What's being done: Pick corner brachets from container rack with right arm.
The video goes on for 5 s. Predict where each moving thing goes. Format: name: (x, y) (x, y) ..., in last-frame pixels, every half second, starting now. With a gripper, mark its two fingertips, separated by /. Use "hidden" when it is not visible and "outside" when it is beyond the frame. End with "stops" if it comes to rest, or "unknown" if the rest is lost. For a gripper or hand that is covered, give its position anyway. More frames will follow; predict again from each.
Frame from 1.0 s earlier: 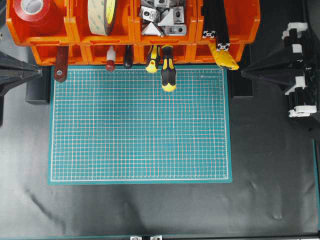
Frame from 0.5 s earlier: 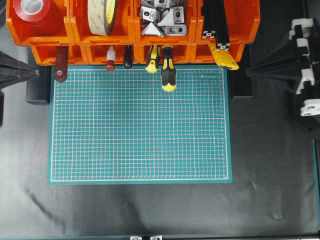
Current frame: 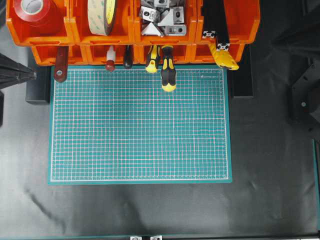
silver corner bracket: (162, 2) (162, 2) (162, 2) hidden hidden (159, 2) (158, 1) hidden (222, 82) hidden hidden
robot's left gripper: (36, 69)/(35, 73) (35, 72)/(35, 76) (37, 79)/(37, 83) (38, 78)/(37, 83) (38, 78)/(37, 82) (37, 78)/(37, 82) (37, 77)/(36, 82) (34, 76)/(33, 81) (20, 70)/(19, 75) (20, 70)/(19, 75) (25, 79)/(24, 83)
robot's right gripper: (273, 43)/(273, 37) (226, 10)/(227, 2) (188, 8)/outside (165, 21)/outside (160, 17)/outside (165, 8)/outside (158, 0)/outside (204, 30)/(205, 7) (216, 136)/(213, 117) (182, 161)/(179, 145) (150, 149)/(150, 136)

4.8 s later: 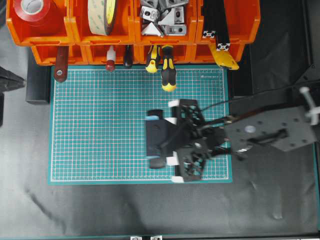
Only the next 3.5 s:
robot's left gripper: (24, 78)/(23, 82) (25, 79)/(24, 83) (26, 79)/(25, 83) (26, 79)/(25, 83) (23, 80)/(22, 84) (19, 79)/(18, 83) (13, 77)/(12, 82) (15, 79)/(14, 83)
robot's right gripper: (156, 153)/(156, 139) (149, 146)/(149, 132) (149, 144)/(149, 130) (149, 151)/(148, 119) (159, 154)/(158, 120) (184, 146)/(180, 107) (220, 138)/(213, 96) (225, 135)/(218, 93)

